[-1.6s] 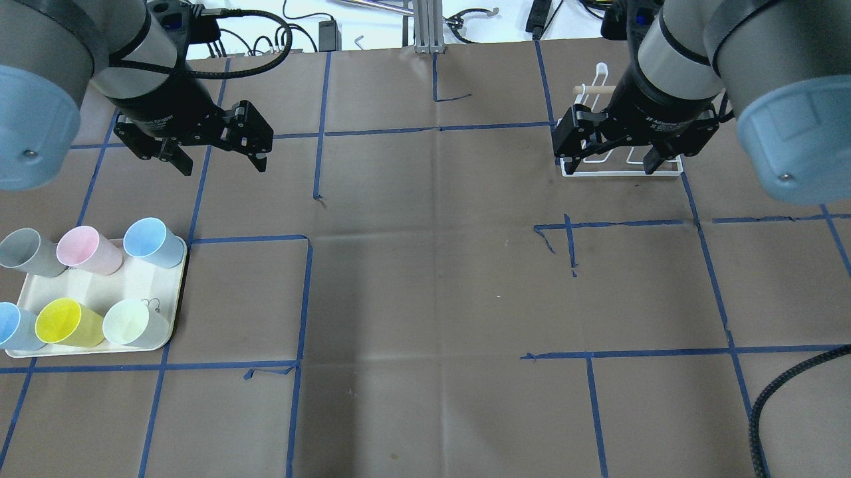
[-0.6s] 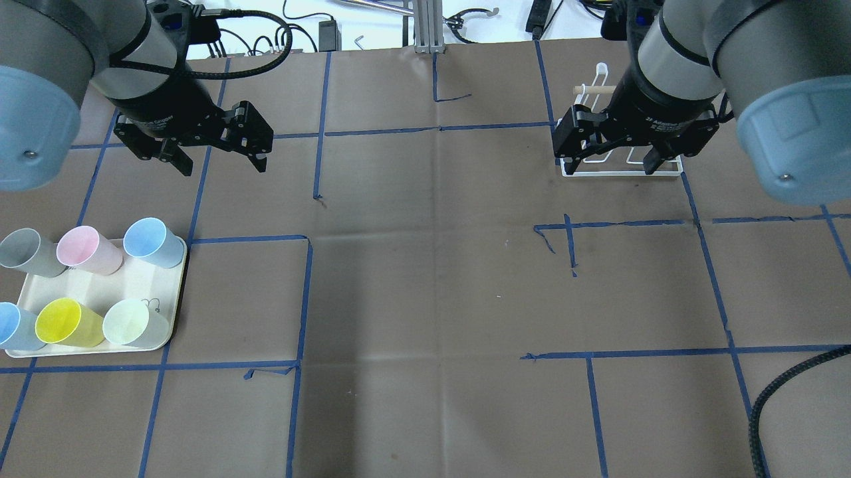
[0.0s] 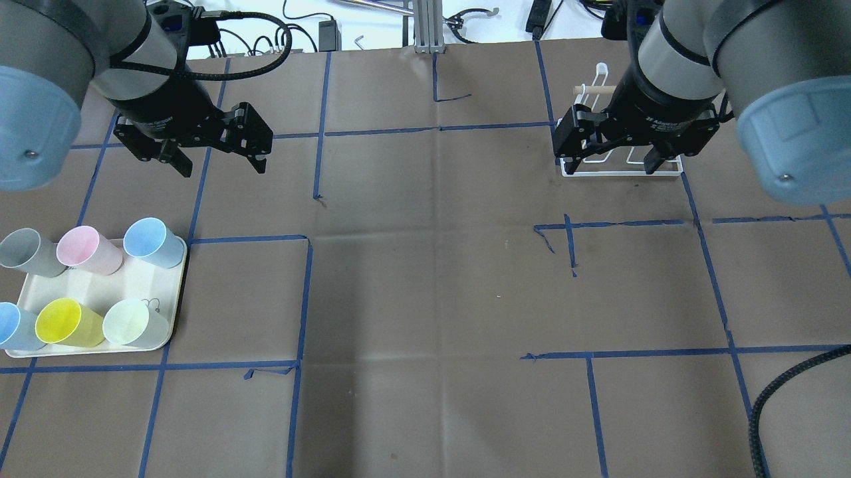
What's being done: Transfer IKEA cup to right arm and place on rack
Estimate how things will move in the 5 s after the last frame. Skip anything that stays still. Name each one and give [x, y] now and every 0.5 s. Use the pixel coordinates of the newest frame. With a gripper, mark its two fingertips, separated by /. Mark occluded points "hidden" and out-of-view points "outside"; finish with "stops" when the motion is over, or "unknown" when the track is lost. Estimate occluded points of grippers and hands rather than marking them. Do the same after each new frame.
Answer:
light blue cup: [154, 243] [154, 243] [154, 243] [154, 243] [154, 243] [154, 243] [154, 243] [154, 244] [147, 238] [126, 216] [117, 180]
robot's left gripper: [192, 172]/[259, 169] [153, 168]/[218, 169] [47, 178]/[110, 179] [49, 205]/[108, 205] [90, 228]/[144, 227] [127, 238]/[175, 236] [144, 248]/[190, 245] [142, 246]/[186, 245] [158, 240]/[169, 240] [138, 212]/[139, 212] [122, 157]/[123, 157]
robot's right gripper: [570, 169]/[642, 169] [570, 168]/[642, 169] [571, 169]/[642, 169] [570, 169]/[642, 170] [571, 169]/[643, 170] [571, 170]/[642, 170] [568, 187]/[637, 188] [561, 194]/[628, 200] [536, 141]/[596, 160] [506, 127]/[553, 160] [492, 123]/[525, 168]

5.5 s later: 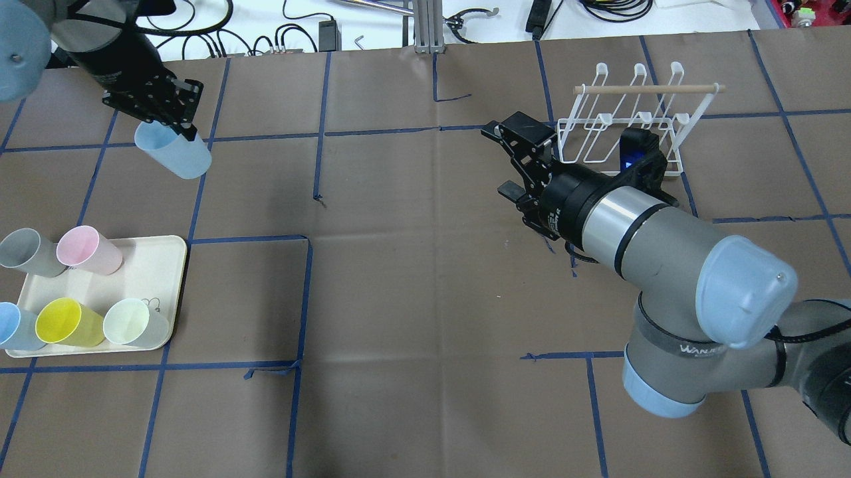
light blue cup: [173, 149] [254, 116] [337, 63] [383, 99] [411, 140] [417, 160] [419, 168] stops
robot's left gripper: [188, 136]/[190, 136] [281, 100]/[282, 101] [343, 66]/[344, 67] [391, 109]/[392, 109] [415, 169]/[416, 170] [419, 188]/[420, 189] stops
robot's right gripper: [487, 128]/[503, 182] [495, 123]/[491, 184] [502, 142]/[489, 203] [498, 149]/[487, 210] [482, 169]/[478, 230] [479, 157]/[477, 218] [471, 159]/[470, 219] [442, 152]/[446, 211] [430, 143]/[435, 202] [426, 138]/[431, 196] [422, 143]/[426, 188]

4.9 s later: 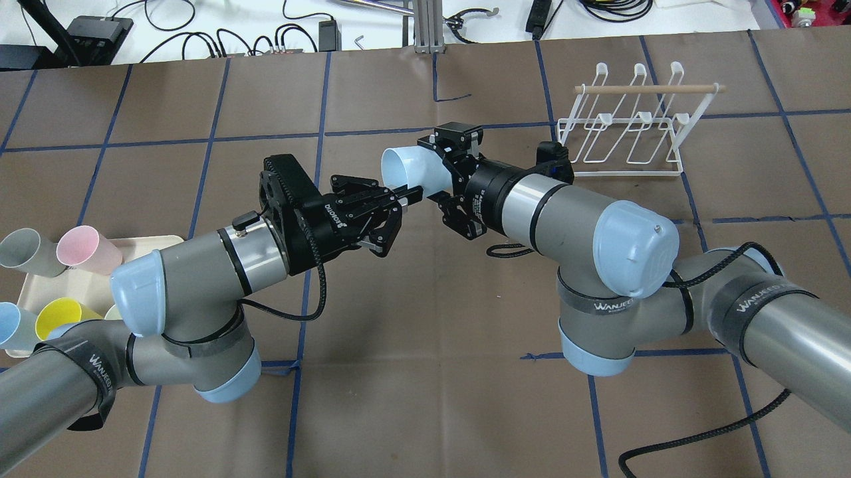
light blue cup: [420, 170] [420, 170] [420, 170] [420, 155] [441, 123] hidden hidden hidden hidden [613, 53] [606, 67]
robot's left gripper: [420, 189]/[421, 190] [418, 184]/[421, 186] [396, 162]/[426, 193] [344, 140]/[384, 172] [271, 116]/[319, 126] [212, 131]/[270, 129] [176, 184]/[243, 176] [149, 196]/[218, 190] [63, 242]/[130, 235] [36, 284]/[102, 279] [75, 300]/[135, 295]
robot's right gripper: [423, 140]/[428, 192] [421, 145]/[425, 187] [421, 144]/[425, 187] [425, 123]/[429, 166] [469, 67]/[478, 107] [548, 18]/[571, 46] outside/[622, 5] outside [622, 5]/[660, 10] [605, 23]/[642, 28] [602, 38]/[638, 43]

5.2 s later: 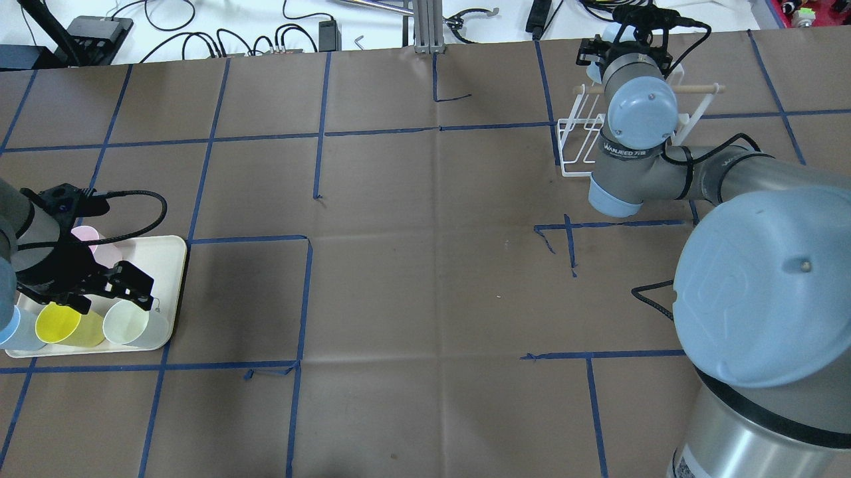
light blue cup: [605, 70] [600, 75] [594, 84] [597, 86] hidden hidden hidden [597, 86] stops
pale greenish-white cup: [136, 324] [136, 324] [136, 324] [135, 324] [126, 290] [111, 228] [129, 167] [239, 103] [312, 50] [361, 47] [384, 88]
robot's left gripper: [90, 308]/[148, 304] [124, 323]/[176, 323] [134, 322]/[184, 324] [130, 323]/[170, 324] [149, 305]/[150, 305] [108, 245]/[110, 245] [137, 154]/[138, 154] [251, 94]/[252, 94] [321, 35]/[322, 35] [364, 46]/[365, 46] [386, 118]/[387, 119]
robot's right gripper: [599, 40]/[636, 45] [594, 41]/[631, 45] [587, 40]/[638, 45] [587, 19]/[640, 25] outside/[635, 5] [519, 18]/[568, 40] [482, 31]/[507, 80] [495, 54]/[493, 112] [491, 76]/[480, 134] [468, 99]/[462, 157] [456, 103]/[453, 161]

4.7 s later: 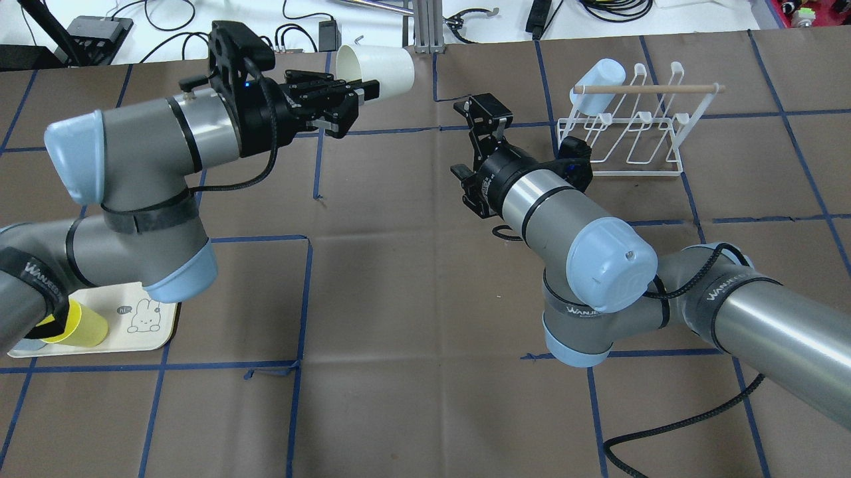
pale greenish-white cup: [375, 72] [391, 103] [403, 125] [403, 125] [403, 125] [403, 125] [403, 125] [402, 124] [401, 123] [408, 112] [491, 61]
robot's left gripper: [376, 84]/[377, 84] [396, 134]/[397, 135] [402, 144]/[402, 145] [401, 144]/[402, 145] [401, 144]/[402, 145] [401, 144]/[402, 145] [401, 144]/[402, 145] [396, 136]/[404, 144] [370, 122]/[403, 157] [322, 104]/[357, 132] [272, 97]/[313, 102]
robot's right gripper: [461, 106]/[457, 163] [455, 102]/[452, 160] [453, 93]/[449, 153] [434, 93]/[433, 153] [423, 89]/[422, 151] [410, 87]/[410, 148] [406, 93]/[407, 147] [404, 96]/[405, 140] [404, 96]/[405, 139] [418, 77]/[418, 121] [501, 25]/[506, 67]

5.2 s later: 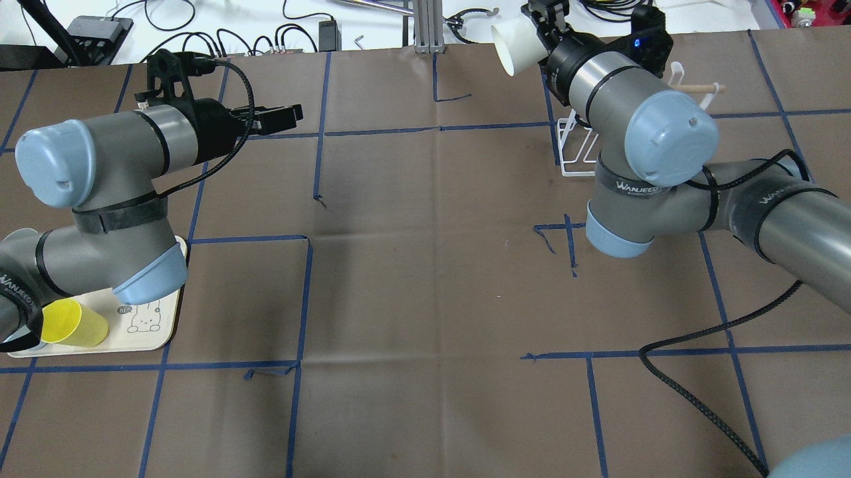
pale greenish-white cup: [524, 42] [603, 32] [634, 32] [666, 33] [686, 38] [678, 57] [669, 76] [664, 87] stops
robot's left gripper: [256, 112]/[300, 112] [228, 163]/[281, 160] [193, 175]/[257, 168] [188, 183]/[254, 175] [188, 176]/[254, 168] stops
robot's right gripper: [527, 9]/[535, 51] outside/[632, 26] outside/[699, 10] outside/[719, 2] [684, 8]/[722, 13] [679, 23]/[717, 28] [674, 39]/[711, 44] [672, 38]/[723, 45] [684, 10]/[739, 18] outside/[736, 3] [626, 32]/[689, 35]

